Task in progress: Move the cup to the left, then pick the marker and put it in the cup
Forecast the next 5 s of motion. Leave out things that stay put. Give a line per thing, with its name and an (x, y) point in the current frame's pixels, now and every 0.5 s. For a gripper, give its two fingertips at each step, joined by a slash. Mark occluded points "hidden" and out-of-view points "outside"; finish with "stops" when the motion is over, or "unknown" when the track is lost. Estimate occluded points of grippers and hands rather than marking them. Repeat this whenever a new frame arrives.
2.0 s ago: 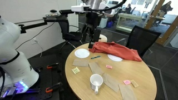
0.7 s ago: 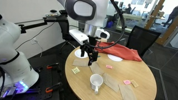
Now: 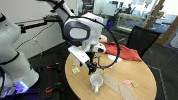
white cup: (96, 82) (96, 82) (96, 82) (96, 82) (96, 82) (96, 82) (96, 82) (98, 83) (98, 81) (98, 74) (100, 65)
gripper: (90, 74)/(82, 66) (91, 76)/(83, 69) (91, 76)/(83, 69) (94, 74)/(86, 68) (97, 75)/(89, 68) (98, 78)/(90, 71) (96, 79)/(92, 75) (95, 79)/(94, 78) (95, 78)/(94, 77) (95, 70)/(94, 69) (97, 62)/(96, 61)

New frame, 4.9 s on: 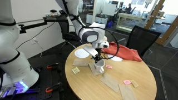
white cup: (99, 66) (103, 58) (105, 55) (106, 56) (107, 58) (107, 59) stops
gripper: (96, 63)/(95, 62) (100, 56)/(99, 55) (102, 53)/(101, 53) (103, 54)/(102, 54) (104, 56)/(103, 55) (104, 57)/(103, 57) (105, 58)/(104, 57) (107, 57)/(103, 55) (108, 53)/(101, 50) (102, 49)/(95, 46) (94, 49)/(89, 45)

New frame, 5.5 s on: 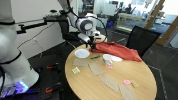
teal marker: (95, 57) (95, 57) (95, 57) (95, 57) (95, 57) (95, 57) (95, 57) (96, 57) (95, 55) (95, 51) (95, 49)
gripper: (92, 51)/(87, 48) (92, 54)/(88, 50) (94, 56)/(90, 52) (96, 57)/(93, 53) (98, 58)/(95, 53) (100, 58)/(96, 54) (100, 58)/(98, 56) (100, 57)/(99, 57) (100, 55)/(99, 54) (99, 50)/(99, 49) (100, 45)/(99, 44)

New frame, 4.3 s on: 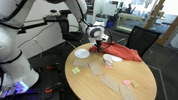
teal marker: (95, 52) (95, 49) (95, 47) (96, 46) (100, 45) (103, 45) (107, 45) (110, 46) (112, 47) (112, 48) (112, 50)
gripper: (99, 52)/(99, 51) (99, 46)/(99, 45) (99, 45)/(99, 45) (101, 45)/(100, 45) (104, 44)/(104, 43) (108, 43)/(107, 43) (111, 43)/(111, 42) (114, 42)/(114, 42) (116, 45)/(116, 44) (115, 46)/(116, 45) (115, 48)/(116, 47)

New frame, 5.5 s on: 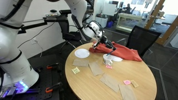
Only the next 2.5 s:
teal marker: (111, 52) (110, 54) (110, 57) stops
gripper: (115, 50)/(115, 49) (114, 52)/(114, 51) (113, 54)/(113, 53) (112, 55)/(113, 53) (114, 51)/(115, 48) (115, 49)/(116, 45)

